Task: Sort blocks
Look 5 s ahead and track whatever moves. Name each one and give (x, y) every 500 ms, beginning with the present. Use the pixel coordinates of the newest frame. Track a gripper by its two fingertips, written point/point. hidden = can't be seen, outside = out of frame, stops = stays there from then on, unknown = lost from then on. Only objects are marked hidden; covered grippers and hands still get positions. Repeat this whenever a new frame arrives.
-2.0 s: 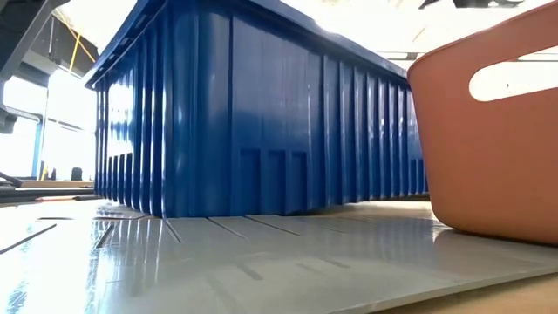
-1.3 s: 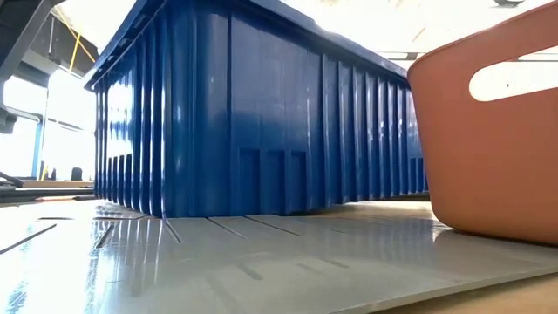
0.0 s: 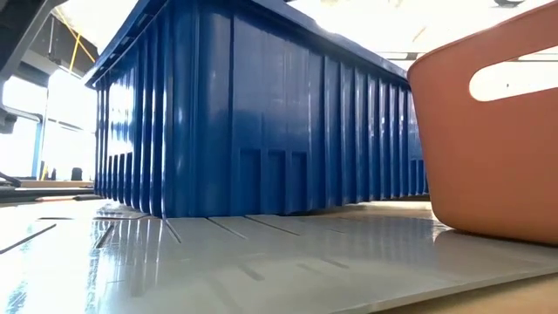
right gripper: outside (523, 87)/(541, 92) (534, 144)/(553, 144) (516, 63)/(541, 61) outside (434, 18)/(429, 4) (430, 23)/(423, 10) (424, 22)/(417, 9) outside outside outside

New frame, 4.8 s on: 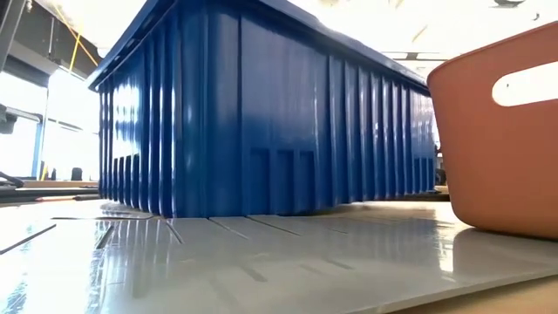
right gripper: outside outside outside outside (538, 147)/(555, 147) (535, 89)/(555, 89) (520, 19)/(544, 17) (515, 26)/(522, 17) (516, 28)/(508, 15) stops

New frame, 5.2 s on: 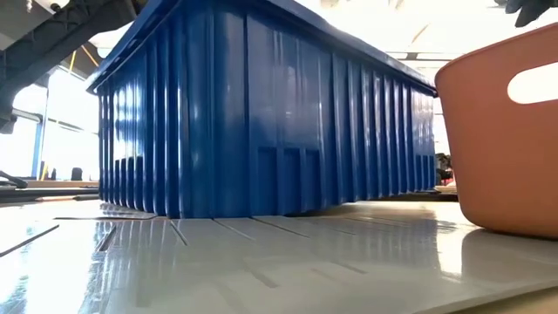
right gripper: (516, 26)/(507, 13) outside outside outside outside outside outside (541, 141)/(556, 141) (544, 85)/(556, 85) (548, 44)/(556, 43) (551, 37)/(556, 35)

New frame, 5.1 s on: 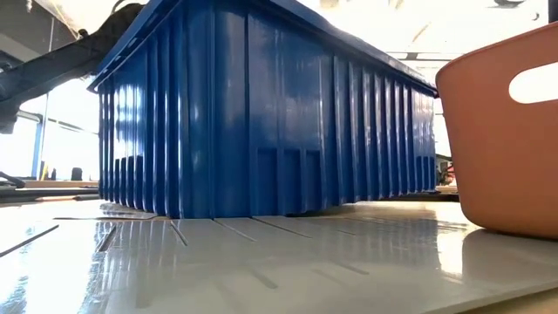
right gripper: (551, 37)/(556, 35) (546, 38)/(556, 37) (538, 30)/(549, 27) (530, 22)/(542, 17) (524, 15)/(535, 9) outside outside outside outside outside outside

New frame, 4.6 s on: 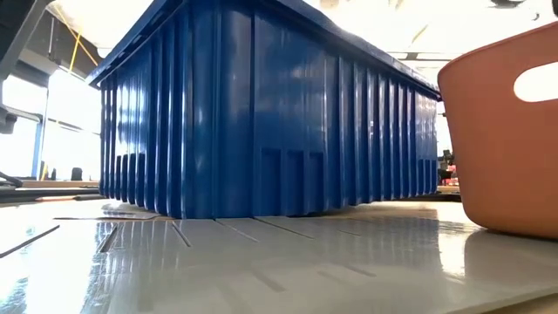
right gripper: outside outside outside (547, 51)/(549, 45) (531, 41)/(517, 24) outside outside outside outside outside outside

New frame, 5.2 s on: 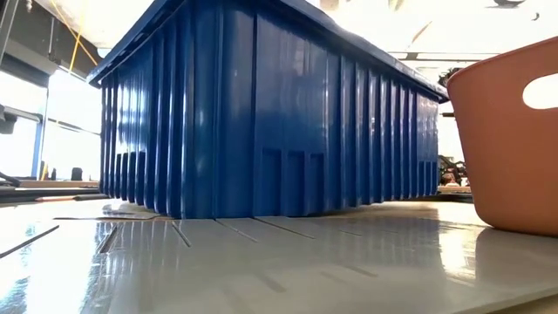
right gripper: outside (536, 74)/(556, 70) (542, 166)/(556, 161) (536, 110)/(556, 104) (520, 72)/(547, 67) (514, 71)/(535, 70) (512, 69)/(531, 68) (510, 71)/(529, 69) (504, 70)/(524, 67) (498, 58)/(520, 62) outside

